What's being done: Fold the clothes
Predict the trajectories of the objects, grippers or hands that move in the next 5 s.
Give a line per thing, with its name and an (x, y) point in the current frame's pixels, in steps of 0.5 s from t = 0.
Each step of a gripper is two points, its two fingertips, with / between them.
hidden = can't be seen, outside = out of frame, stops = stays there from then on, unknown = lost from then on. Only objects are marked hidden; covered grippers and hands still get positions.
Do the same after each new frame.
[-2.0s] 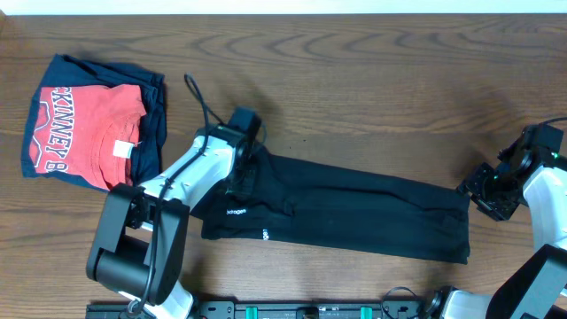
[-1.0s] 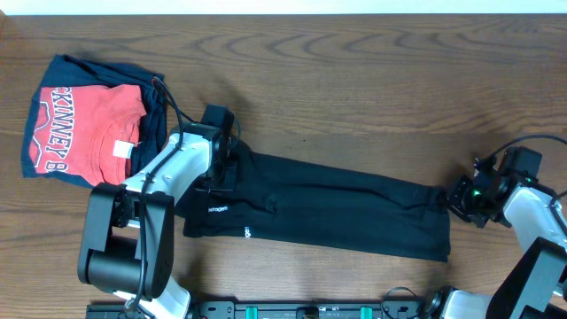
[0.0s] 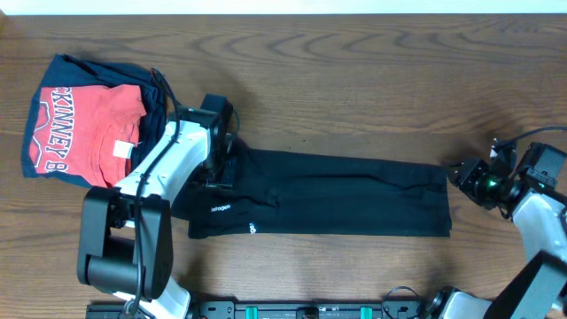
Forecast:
robot's left gripper: (206, 188)/(229, 190) (217, 193)/(246, 194) (229, 194)/(258, 195) (257, 205)/(284, 215) (269, 215)/(278, 221) (265, 225)/(266, 226) (267, 208)/(285, 218) (273, 218)/(273, 218) (268, 219)/(269, 219) (258, 225)/(259, 226) (255, 213)/(270, 222)
robot's right gripper: (444, 166)/(456, 177) (428, 185)/(442, 196) (430, 193)/(430, 193) (432, 182)/(441, 189) (433, 182)/(443, 190) (438, 182)/(448, 189) (439, 181)/(450, 189) (439, 180)/(451, 188) (439, 179)/(451, 188) (437, 176)/(455, 188) (423, 174)/(442, 184)

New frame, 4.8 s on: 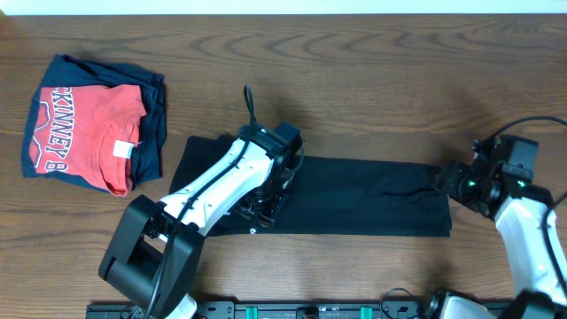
black shirt: (309, 191) (309, 191) (309, 191) (309, 191) (309, 191) (309, 191) (309, 191) (312, 191) (318, 190) (323, 190) (312, 190)
robot's left gripper: (253, 218)/(266, 225) (246, 205)/(263, 215) (224, 195)/(249, 205) (222, 211)/(248, 221) (224, 207)/(251, 216) (224, 201)/(253, 211) (223, 194)/(256, 205) (223, 193)/(256, 204) (225, 182)/(258, 193) (219, 177)/(253, 187) (219, 177)/(253, 186)
robot's right gripper: (432, 173)/(454, 187) (431, 192)/(431, 192) (448, 186)/(467, 200) (444, 182)/(464, 195) (431, 196)/(446, 204) (438, 188)/(453, 203) (430, 198)/(439, 206) (438, 202)/(438, 202) (479, 186)/(479, 186) (430, 183)/(430, 183) (373, 172)/(373, 172)

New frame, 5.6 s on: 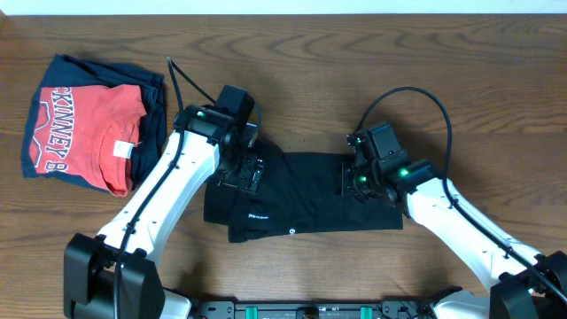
black shirt: (298, 190) (298, 190) (298, 190) (298, 190) (298, 190) (301, 190) (305, 191) (308, 191) (310, 192) stops
robot's left gripper: (219, 176)/(254, 186) (220, 176)/(253, 186) (210, 179)/(245, 186) (200, 179)/(237, 175) (215, 187)/(247, 184) (231, 189)/(256, 188) (236, 193)/(256, 193) (221, 184)/(246, 181) (223, 199)/(247, 193) (212, 184)/(239, 182) (254, 198)/(276, 196)
robot's right gripper: (337, 179)/(338, 179) (341, 171)/(349, 171) (337, 193)/(346, 193) stops

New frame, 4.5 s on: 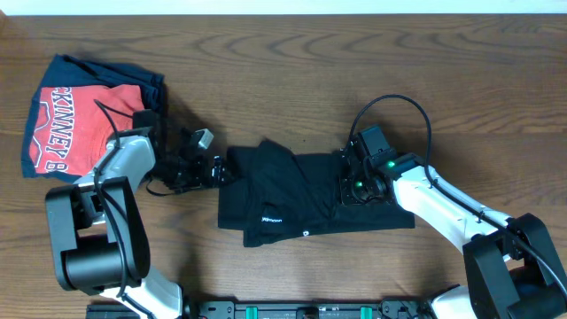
black shirt: (311, 192) (313, 193) (315, 193) (307, 195) (299, 196) (310, 194) (322, 196) stops
robot's left gripper: (212, 184)/(239, 182) (254, 198)/(276, 196) (260, 198)/(272, 192) (261, 205)/(262, 205) (231, 175)/(232, 175) (307, 173)/(308, 173) (330, 204)/(348, 209) (306, 178)/(329, 183) (248, 170)/(269, 173) (245, 168)/(267, 169) (249, 170)/(271, 172)
robot's right gripper: (337, 195)/(343, 195) (337, 195)/(343, 195) (337, 195)/(343, 195) (338, 196)/(343, 196) (374, 170)/(381, 171) (401, 167)/(408, 169) (398, 166)/(411, 169) (379, 165)/(398, 166) (319, 184)/(338, 174) (349, 191)/(349, 191) (358, 178)/(376, 176)

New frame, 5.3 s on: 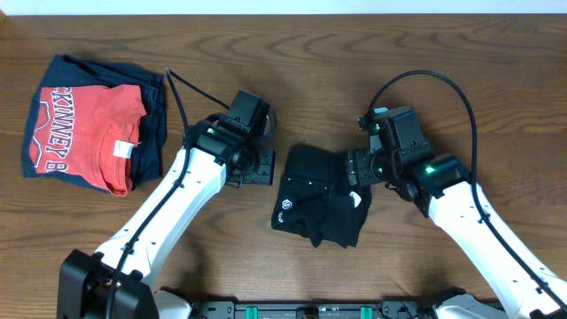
black shirt: (322, 195) (325, 194) (331, 190) (335, 187) (337, 187) (338, 187) (338, 187) (338, 187) (335, 185) (341, 183) (341, 183)
robot's left gripper: (249, 169)/(271, 172) (250, 168)/(272, 170) (249, 169)/(274, 172) (272, 178)/(295, 184) (299, 193)/(316, 199) (298, 193)/(314, 199) stops
robot's right gripper: (344, 160)/(375, 154) (360, 173)/(360, 173) (366, 162)/(393, 159) (355, 218)/(379, 220) (351, 237)/(370, 243) (352, 227)/(371, 237) (364, 216)/(381, 224) (361, 209)/(378, 213) (365, 212)/(365, 212) (372, 200)/(378, 200) (374, 203)/(386, 204)

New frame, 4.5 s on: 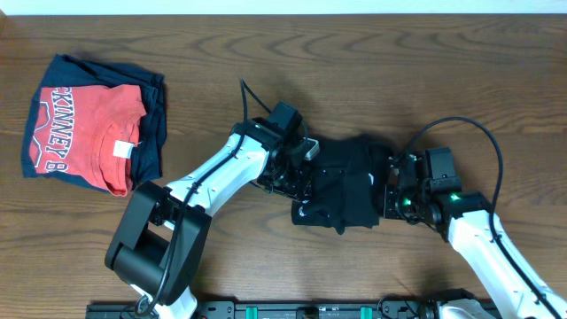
robot's left gripper: (296, 191)/(312, 197) (295, 190)/(311, 197) (295, 190)/(311, 197) (295, 190)/(311, 197) (295, 190)/(311, 197) (295, 190)/(311, 197) (295, 191)/(311, 198) (295, 192)/(311, 198) (287, 196)/(304, 202) (321, 210)/(326, 212) (316, 224)/(318, 224)
robot's right gripper: (372, 200)/(378, 200) (374, 203)/(386, 204) (363, 204)/(370, 204) (363, 205)/(374, 205) (370, 199)/(370, 199) (386, 177)/(386, 177) (367, 186)/(380, 184) (353, 209)/(353, 209) (372, 207)/(373, 207) (368, 196)/(371, 196) (351, 209)/(365, 206)

